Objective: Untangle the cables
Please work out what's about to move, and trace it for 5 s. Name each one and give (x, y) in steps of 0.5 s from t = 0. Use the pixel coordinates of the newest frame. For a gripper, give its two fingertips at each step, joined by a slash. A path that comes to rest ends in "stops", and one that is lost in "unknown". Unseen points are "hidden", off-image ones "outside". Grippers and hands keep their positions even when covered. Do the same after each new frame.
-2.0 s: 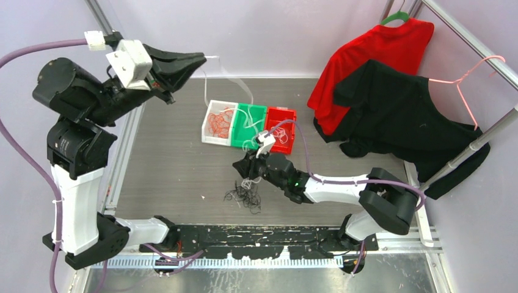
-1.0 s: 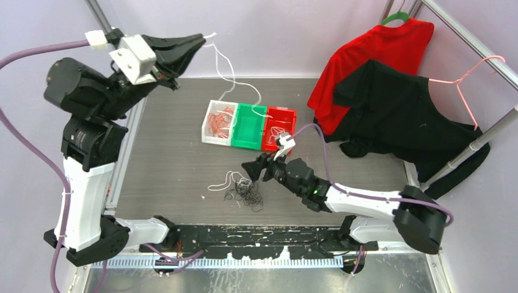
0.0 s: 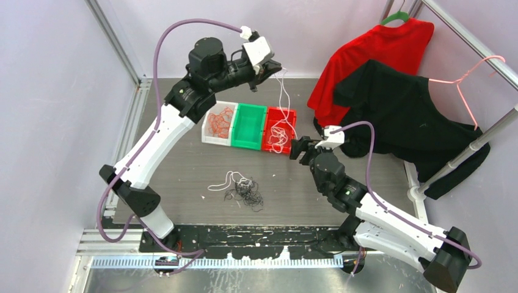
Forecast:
robot's left gripper: (282, 66)/(282, 67) (283, 55)/(283, 56) (283, 66)/(283, 67) (275, 73)/(275, 74) (283, 88)/(283, 89) (287, 105)/(287, 105) (284, 126)/(285, 126) (282, 117)/(285, 128) (258, 116)/(265, 134) (207, 173)/(212, 190) (214, 178)/(218, 191)
robot's right gripper: (293, 140)/(311, 141) (293, 144)/(312, 145) (296, 143)/(316, 145) (307, 142)/(327, 146) (308, 142)/(328, 146) (314, 143)/(334, 149) (313, 145)/(333, 151) (312, 146)/(332, 151) (304, 149)/(324, 152) (279, 155)/(297, 154) (276, 154)/(293, 153)

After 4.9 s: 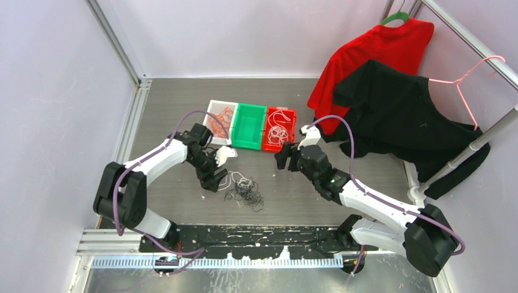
short white cable: (230, 180) (230, 180) (229, 172) (228, 164) (227, 156) (256, 133) (276, 118) (279, 122) (280, 124) stops
robot's left gripper: (213, 178)/(217, 191) (217, 186)/(217, 187) (217, 143)/(217, 143) (222, 144)/(222, 144) (226, 145)/(227, 145) (254, 119)/(255, 120) (280, 93)/(280, 93) (279, 100)/(279, 100) (279, 123)/(279, 123) (280, 126)/(280, 126) (272, 123)/(281, 138)
robot's right gripper: (276, 155)/(293, 153) (273, 155)/(288, 154) (253, 147)/(269, 142) (224, 149)/(239, 138) (234, 150)/(251, 139) (277, 148)/(299, 143) (305, 144)/(329, 146) (309, 147)/(333, 149) (306, 154)/(328, 156) (307, 172)/(326, 175) (307, 171)/(329, 173)

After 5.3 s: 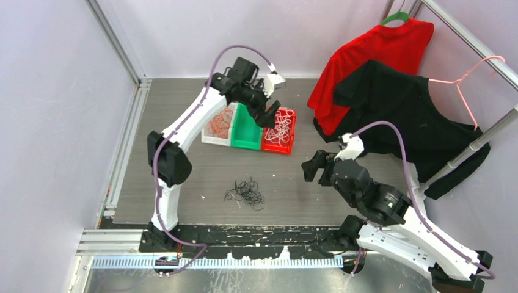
thin black cable: (245, 193) (245, 193) (245, 190) (244, 180) (244, 177) (244, 168) (244, 160) (244, 160) (243, 172) (243, 180) (243, 180)
thin black cable: (246, 194) (246, 194) (246, 191) (245, 182) (244, 179) (244, 171) (245, 163) (245, 162) (245, 173) (244, 180) (244, 180)
robot's left gripper: (267, 112)/(276, 127) (226, 152)/(232, 166) (211, 164)/(219, 178) (214, 167)/(219, 176) (222, 166)/(227, 177) (228, 167)/(231, 176) (229, 171)/(230, 174) (226, 166)/(226, 167) (218, 149)/(218, 150) (207, 147)/(209, 152) (221, 175)/(227, 187)
robot's right gripper: (302, 164)/(324, 165) (262, 179)/(277, 174) (246, 193)/(253, 189) (244, 178)/(246, 177) (244, 173)/(246, 172) (246, 161)/(247, 160) (247, 154)/(248, 153) (251, 153)/(252, 153) (256, 165)/(264, 165) (248, 160)/(262, 155) (268, 155)/(283, 151)

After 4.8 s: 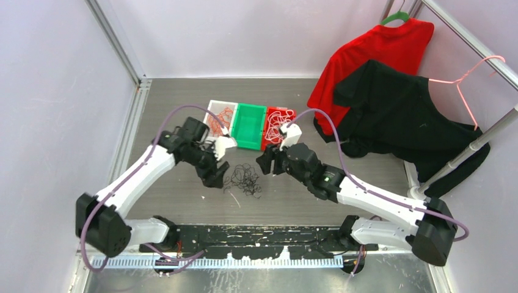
thin black cable: (243, 180) (242, 179) (231, 172) (220, 164) (222, 159) (226, 154) (228, 139) (224, 111) (216, 77) (230, 72) (234, 89)
thin black cable: (244, 180) (244, 180) (232, 177) (221, 173) (224, 171) (230, 168) (230, 171) (220, 183) stops
robot's left gripper: (217, 172)/(223, 186) (225, 173)/(230, 181) (225, 180)/(226, 180) (219, 133)/(219, 134) (224, 127)/(225, 127) (227, 119)/(227, 119) (229, 111)/(229, 111) (223, 82)/(223, 83) (209, 45)/(209, 46) (203, 32)/(204, 33) (225, 64)/(226, 65)
robot's right gripper: (258, 159)/(272, 154) (274, 152)/(288, 149) (273, 152)/(285, 150) (251, 148)/(266, 140) (234, 146)/(246, 131) (218, 144)/(227, 131) (215, 141)/(218, 136) (224, 159)/(229, 156) (233, 171)/(242, 164) (243, 168)/(254, 159) (258, 152)/(273, 147)

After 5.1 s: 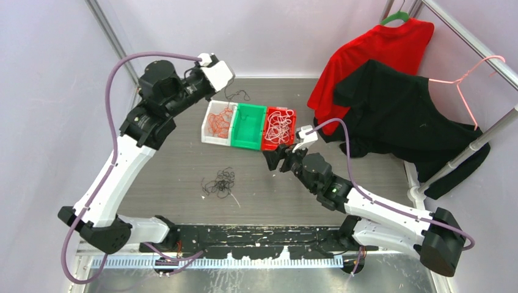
thin black cable: (236, 94) (241, 99) (246, 105) (249, 114) (249, 121) (249, 128) stops
robot's left gripper: (230, 68)/(230, 68) (248, 87)/(248, 87) (253, 82)/(253, 82) (252, 86)/(252, 86) (250, 120)/(250, 120) (255, 121)/(256, 125) (250, 101)/(256, 116) (200, 113)/(211, 129) (187, 144)/(195, 159) (188, 145)/(195, 161) (188, 147)/(194, 164)
robot's right gripper: (265, 150)/(281, 146) (281, 147)/(298, 145) (287, 151)/(305, 149) (288, 152)/(305, 150) (289, 152)/(306, 151) (292, 152)/(309, 151) (288, 153)/(305, 152) (243, 168)/(257, 159) (222, 182)/(228, 167) (217, 181)/(220, 172) (220, 185)/(224, 171)

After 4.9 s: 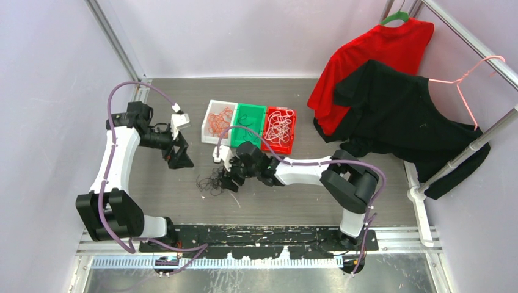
thin black cable: (212, 182) (212, 182) (212, 181) (210, 180) (208, 177) (216, 165) (215, 161) (219, 155) (235, 152) (233, 137) (214, 116)
robot's left gripper: (188, 147)/(194, 164) (186, 148)/(192, 167) (193, 157)/(198, 175) (203, 157)/(205, 172) (207, 156)/(207, 156) (213, 146)/(213, 146) (213, 138)/(213, 139) (214, 146)/(214, 147) (210, 136)/(210, 136) (202, 98)/(203, 99) (183, 62)/(183, 63)
robot's right gripper: (221, 186)/(225, 172) (212, 179)/(215, 169) (213, 173)/(213, 173) (209, 170)/(209, 169) (206, 168)/(207, 164) (210, 152)/(213, 143) (211, 150)/(216, 144) (224, 150)/(232, 144) (249, 157)/(258, 152) (268, 170)/(278, 166) (273, 184)/(284, 180)

